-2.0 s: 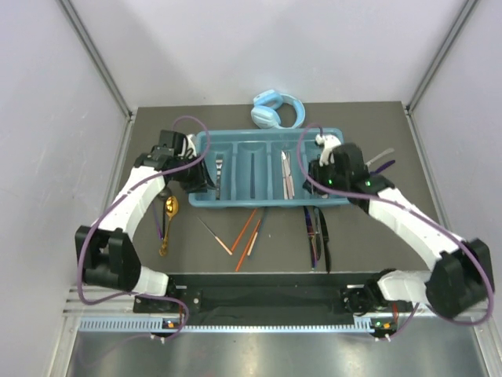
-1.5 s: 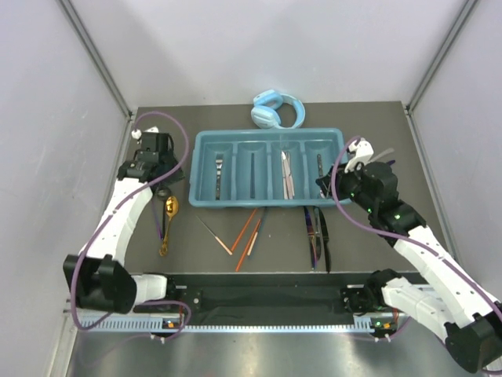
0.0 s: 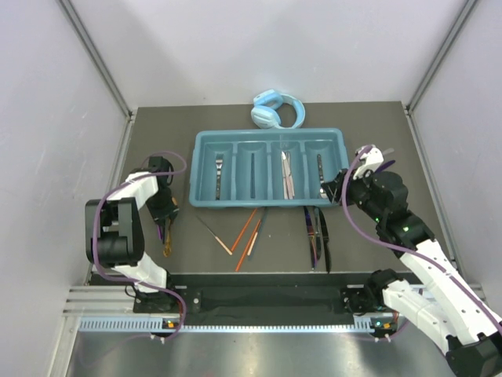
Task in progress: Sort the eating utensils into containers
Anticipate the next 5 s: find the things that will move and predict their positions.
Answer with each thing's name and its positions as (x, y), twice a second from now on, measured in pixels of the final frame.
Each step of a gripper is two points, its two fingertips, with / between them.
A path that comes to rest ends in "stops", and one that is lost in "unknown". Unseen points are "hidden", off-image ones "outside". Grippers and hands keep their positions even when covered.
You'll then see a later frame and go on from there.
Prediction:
gold spoon: (170, 226) (169, 226) (170, 224) (176, 222) (176, 215) (175, 210) (177, 204) (187, 190) (229, 170) (266, 161) (292, 163)
robot's left gripper: (164, 226)/(171, 222) (167, 226)/(173, 224) (173, 224)/(173, 224) (178, 223)/(178, 223) (180, 218)/(180, 218) (175, 206)/(175, 206) (174, 204)/(174, 204) (188, 185)/(188, 185) (226, 168)/(226, 168) (268, 156)/(268, 156) (298, 165)/(298, 165)
robot's right gripper: (323, 183)/(335, 180) (322, 184)/(333, 181) (322, 184)/(333, 181) (321, 184)/(332, 182) (320, 185)/(330, 183) (319, 186)/(330, 183) (319, 186)/(330, 184) (318, 187)/(329, 185) (320, 187)/(331, 185) (327, 183)/(339, 182) (328, 189)/(339, 189)

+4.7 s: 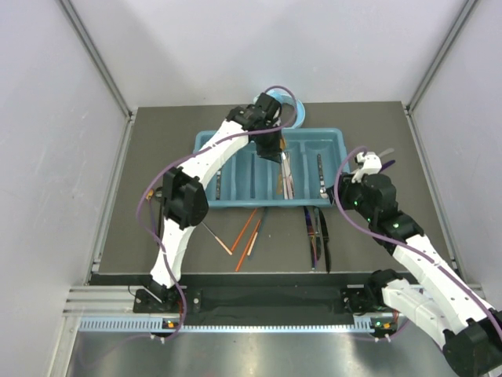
gold spoon: (281, 163) (303, 163) (316, 166) (319, 168) (321, 170) (325, 171) stops
robot's left gripper: (281, 161)/(281, 161) (307, 164)/(307, 164) (319, 164)/(319, 164) (319, 168)/(319, 168) (320, 169)/(322, 169) (320, 169)/(322, 168) (290, 145)/(297, 144) (209, 135)/(217, 132) (156, 192)/(164, 188) (152, 217)/(158, 213) (147, 204)/(152, 200)

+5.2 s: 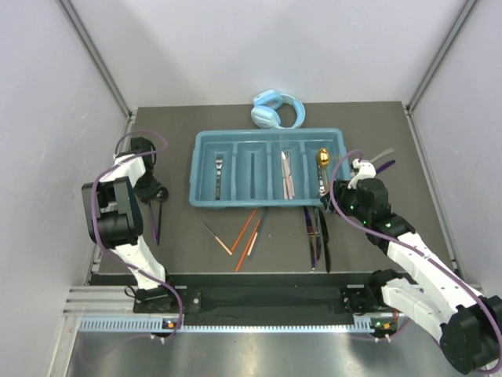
iridescent spoon: (151, 214) (150, 213) (155, 211) (160, 211) (167, 195) (193, 157) (261, 159) (304, 158) (320, 162) (323, 167) (322, 170)
robot's left gripper: (146, 202)/(151, 199) (144, 204)/(147, 202) (150, 202)/(150, 202) (153, 199)/(153, 199) (160, 196)/(160, 196) (190, 145)/(190, 145) (268, 149)/(268, 149) (307, 145)/(307, 145) (327, 155)/(327, 155) (318, 161)/(318, 161) (318, 163)/(323, 161)
robot's right gripper: (323, 197)/(337, 198) (322, 197)/(337, 198) (322, 197)/(336, 197) (320, 196)/(334, 197) (320, 196)/(334, 196) (320, 196)/(334, 196) (325, 190)/(339, 192) (331, 189)/(344, 191) (334, 191)/(348, 194) stops

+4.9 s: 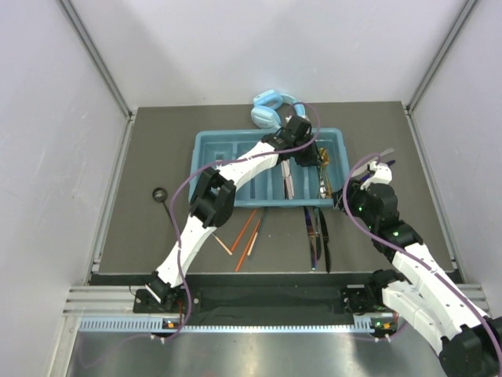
black spoon: (168, 213) (168, 213) (168, 213) (168, 213) (168, 213) (168, 213) (169, 213) (169, 213) (176, 161) (265, 154) (310, 158)
robot's left gripper: (318, 163)/(322, 162) (309, 160)/(314, 158) (201, 134)/(207, 132) (162, 205)/(166, 202) (165, 212)/(169, 209) (167, 213)/(171, 210) (167, 212)/(169, 210) (169, 211)/(169, 211) (168, 153)/(168, 153) (265, 152)/(265, 152) (314, 157)/(314, 157)

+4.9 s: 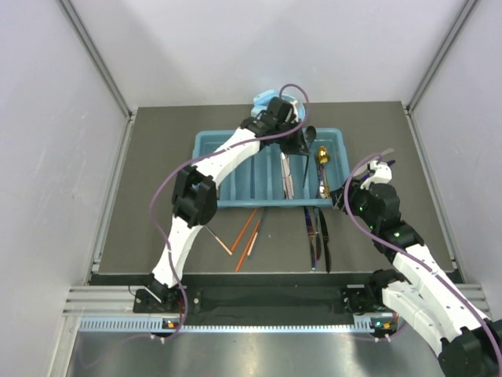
black spoon: (307, 156) (319, 170) (319, 170) (317, 173) stops
iridescent knife: (310, 239) (310, 239) (310, 239) (310, 239) (310, 239) (310, 239) (310, 239) (310, 239) (310, 239) (299, 240) (289, 245)
purple knife: (313, 238) (313, 238) (313, 238) (313, 238) (313, 238) (313, 238) (313, 238) (313, 238) (313, 238) (302, 238) (291, 244)
robot's left gripper: (309, 153)/(309, 153) (320, 168)/(320, 168) (321, 166)/(322, 166) (320, 165)/(325, 163) (262, 143)/(270, 140) (203, 183)/(212, 179) (193, 220)/(201, 215) (195, 228)/(202, 223) (196, 232)/(204, 227) stops
robot's right gripper: (333, 192)/(347, 194) (333, 193)/(347, 195) (333, 194)/(347, 196) (333, 194)/(347, 196) (332, 196)/(346, 198) (322, 199)/(334, 199) (298, 217)/(311, 214) (304, 235)/(317, 233) (304, 243)/(315, 243) (302, 241)/(304, 241) (287, 250)/(287, 249)

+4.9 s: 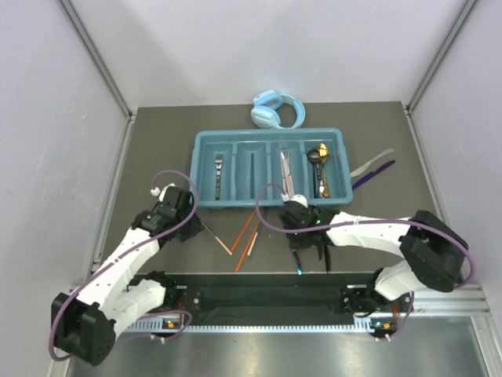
iridescent knife: (291, 243) (272, 259) (270, 260) (270, 261) (270, 260) (275, 253) (279, 243) stops
purple knife: (293, 242) (274, 257) (272, 258) (272, 258) (273, 258) (277, 251) (281, 242) stops
orange chopstick: (248, 245) (239, 242) stops
cream-handled metal chopstick: (256, 232) (246, 233) stops
blue-grey chopstick: (258, 234) (247, 241) (246, 241) (246, 242) (246, 242) (252, 240) stops
robot's right gripper: (292, 246)/(292, 246) (274, 260)/(274, 259) (272, 260)/(274, 259) (272, 261)/(272, 261) (274, 259)/(275, 259) (279, 252)/(280, 252) (281, 244)/(285, 243) (283, 240)/(292, 239) (281, 246)/(291, 244) (274, 249)/(284, 246) (278, 249)/(279, 249)

